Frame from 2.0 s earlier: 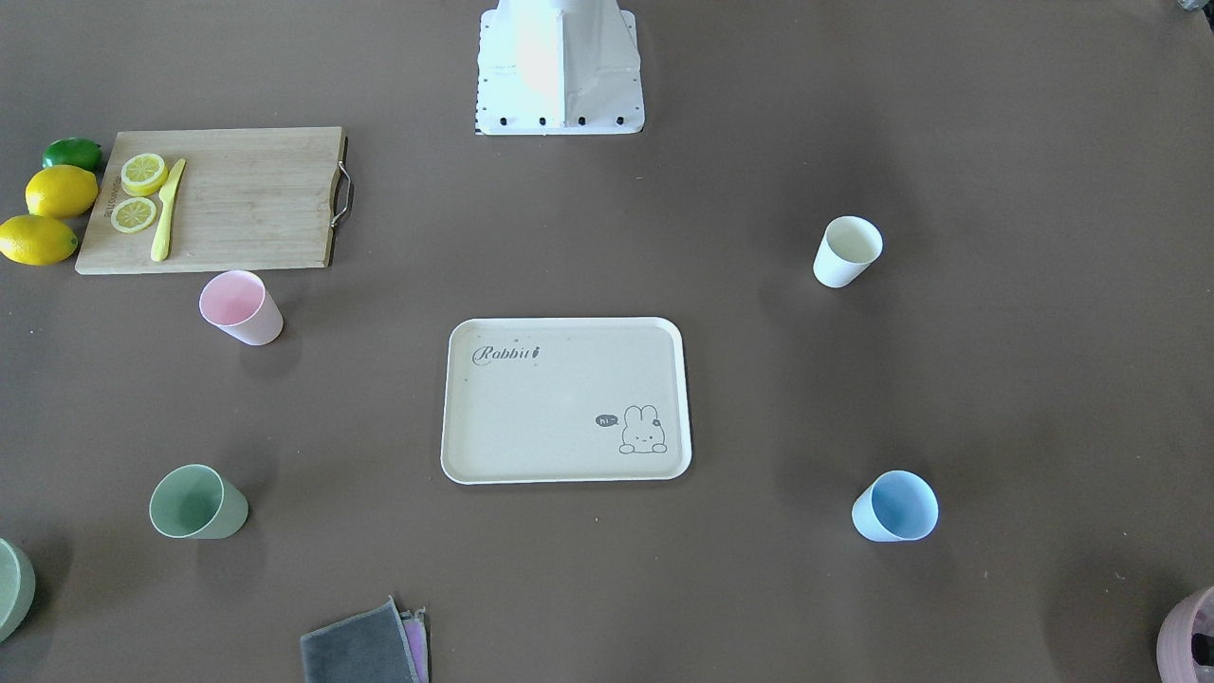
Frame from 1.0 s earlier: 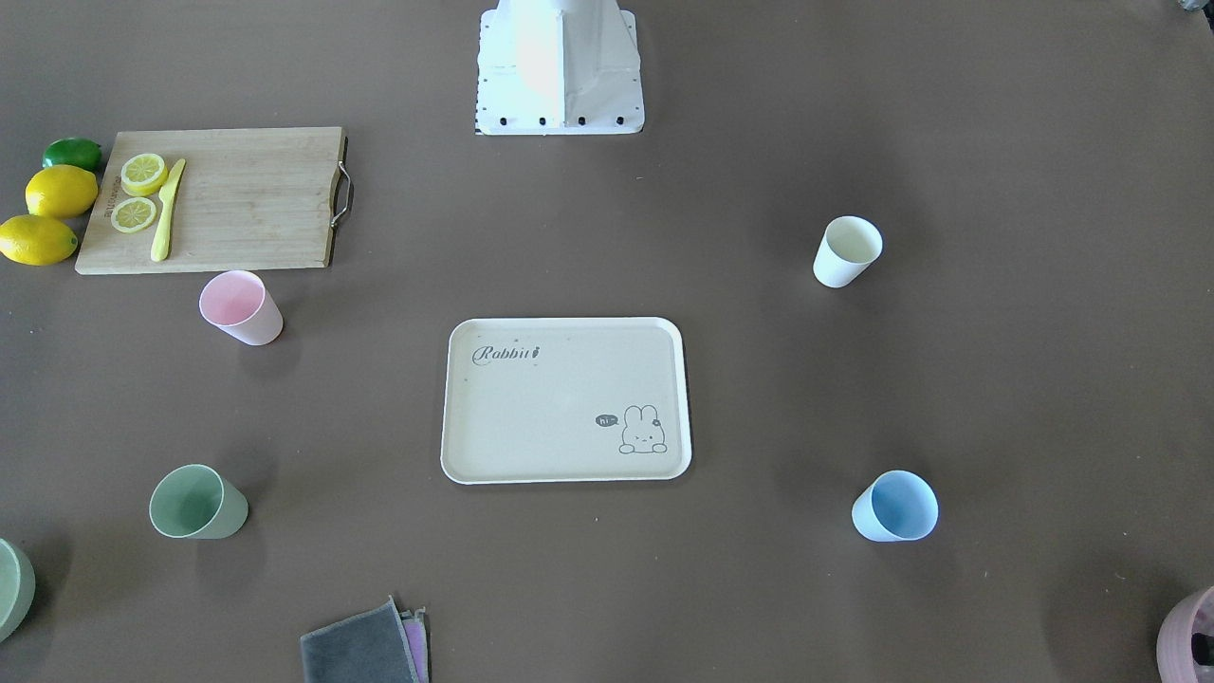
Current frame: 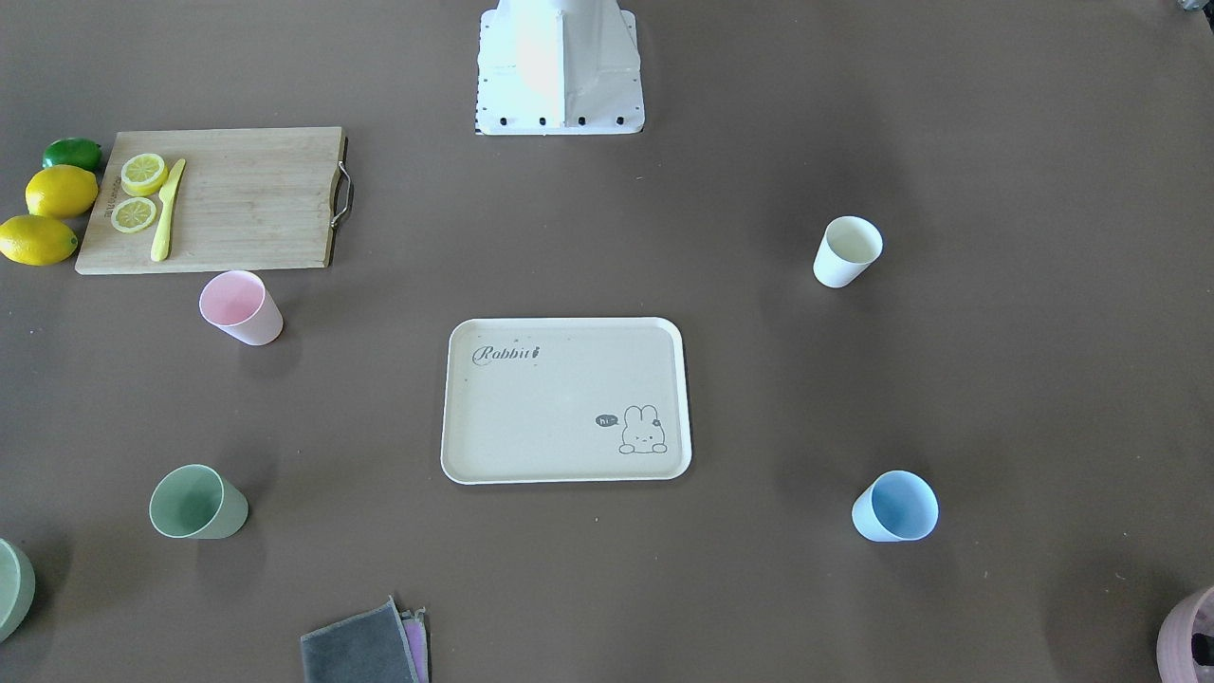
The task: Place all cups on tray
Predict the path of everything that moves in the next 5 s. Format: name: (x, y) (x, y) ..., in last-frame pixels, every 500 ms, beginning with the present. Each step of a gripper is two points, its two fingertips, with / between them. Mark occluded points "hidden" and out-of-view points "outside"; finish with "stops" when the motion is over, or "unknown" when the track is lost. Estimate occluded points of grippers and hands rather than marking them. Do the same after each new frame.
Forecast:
pink cup: (241, 307) (241, 307) (241, 307) (241, 307) (241, 307) (266, 307) (335, 324) (422, 348) (475, 366) (482, 374) (489, 381)
robot's left gripper: outside outside/(1210, 194) outside/(1201, 215) outside/(1203, 219) outside/(1184, 228) (1166, 278)/(1094, 268) (1007, 287)/(940, 281) (912, 272)/(850, 263) (910, 258)/(850, 248) (898, 255)/(846, 245) (868, 253)/(854, 250)
robot's right gripper: outside outside (180, 298)/(115, 316) (238, 304)/(181, 317) (236, 309)/(196, 317) (239, 307)/(237, 308) (323, 333)/(321, 333) (424, 357)/(422, 357) (454, 368)/(452, 368) (458, 376)/(456, 376) (487, 370)/(448, 374)

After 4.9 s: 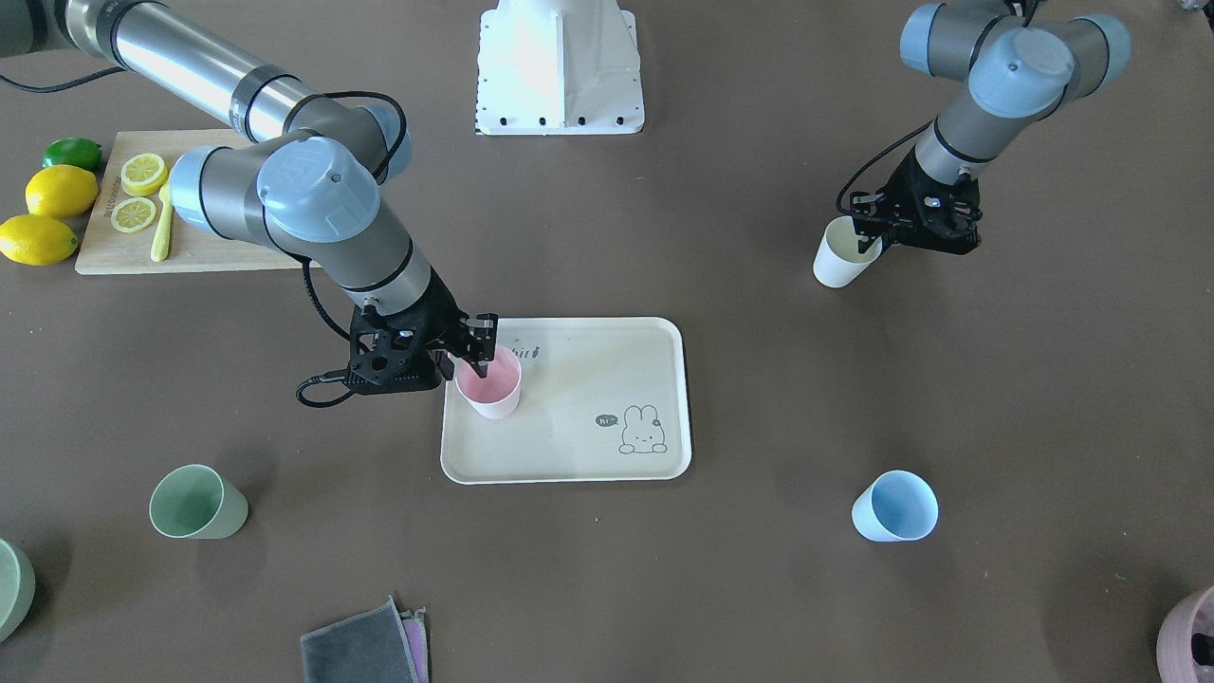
cream cup: (846, 250) (778, 302) (709, 354) (667, 381) (653, 381) (638, 381) stops
green cup: (197, 503) (197, 503) (197, 503) (197, 502) (196, 499) (196, 497) (227, 488) (308, 470) (389, 451) (451, 435) (470, 426)
robot's left gripper: (874, 253)/(855, 250) (801, 284)/(799, 284) (733, 356)/(731, 356) (681, 385)/(679, 385) (657, 376)/(646, 375) (736, 373)/(669, 366) (925, 425)/(850, 412) (972, 471)/(897, 466) (965, 501)/(893, 497) (966, 509)/(899, 506) (939, 515)/(914, 514)
robot's right gripper: (482, 372)/(454, 375) (426, 387)/(356, 394) (246, 436)/(169, 449) (186, 471)/(109, 479) (172, 489)/(102, 491) (169, 493)/(130, 492) (184, 497)/(180, 497) (304, 487)/(300, 487) (397, 451)/(394, 452) (426, 437)/(423, 437) (445, 427)/(442, 427)

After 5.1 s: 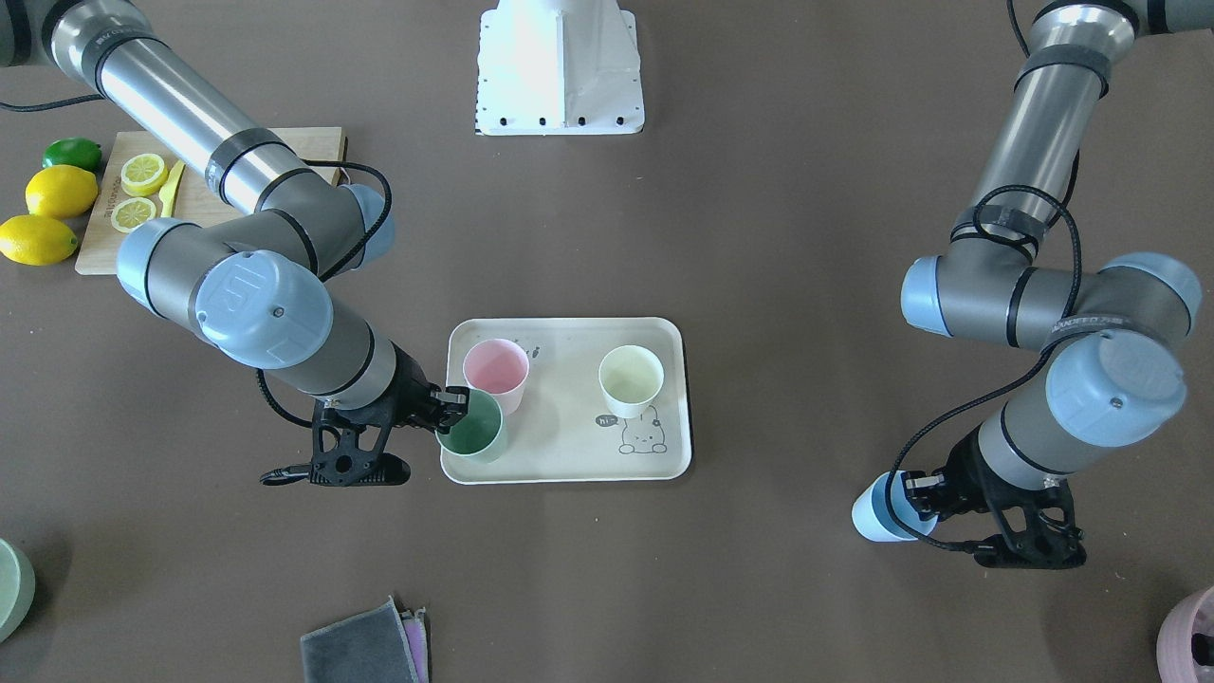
blue cup: (895, 507) (838, 507) (771, 480) (704, 449) (662, 428) stops
robot's left gripper: (936, 515)/(916, 515) (877, 512)/(876, 512) (714, 467)/(713, 467) (681, 432)/(679, 432) (729, 425)/(685, 428) (966, 376)/(884, 366) (1186, 331)/(1095, 311) outside/(1149, 266) outside/(1157, 259) stops
robot's right gripper: (447, 426)/(443, 426) (474, 428)/(418, 431) (401, 451)/(326, 457) (386, 451)/(310, 458) (364, 447)/(288, 452) (171, 451)/(93, 460) outside outside outside outside outside

